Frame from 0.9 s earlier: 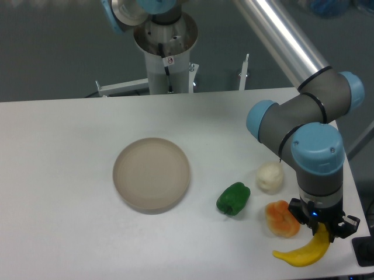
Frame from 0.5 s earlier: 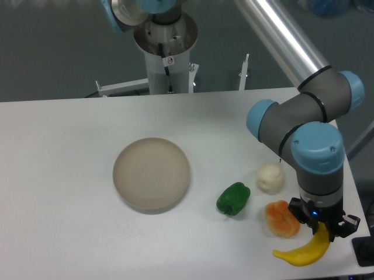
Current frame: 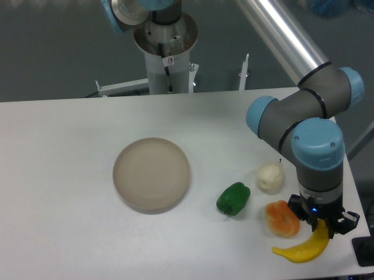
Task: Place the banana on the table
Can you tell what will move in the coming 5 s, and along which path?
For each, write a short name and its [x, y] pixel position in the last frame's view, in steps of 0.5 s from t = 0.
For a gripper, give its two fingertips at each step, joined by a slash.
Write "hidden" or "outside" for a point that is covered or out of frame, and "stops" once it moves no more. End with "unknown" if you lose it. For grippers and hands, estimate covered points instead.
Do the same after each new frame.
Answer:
yellow banana: [309, 244] [312, 215] [314, 186] [317, 169] [320, 166] [322, 171] [321, 182] [321, 185] stops
gripper: [331, 233]/[319, 229] [329, 223]/[318, 219] [334, 182]/[323, 178] [334, 149]/[324, 144] [335, 147]/[326, 143] [335, 161]/[326, 159] [334, 171]/[325, 169] [330, 177]/[321, 176] [329, 177]/[319, 176] [349, 178]/[318, 173] [365, 192]/[326, 186]

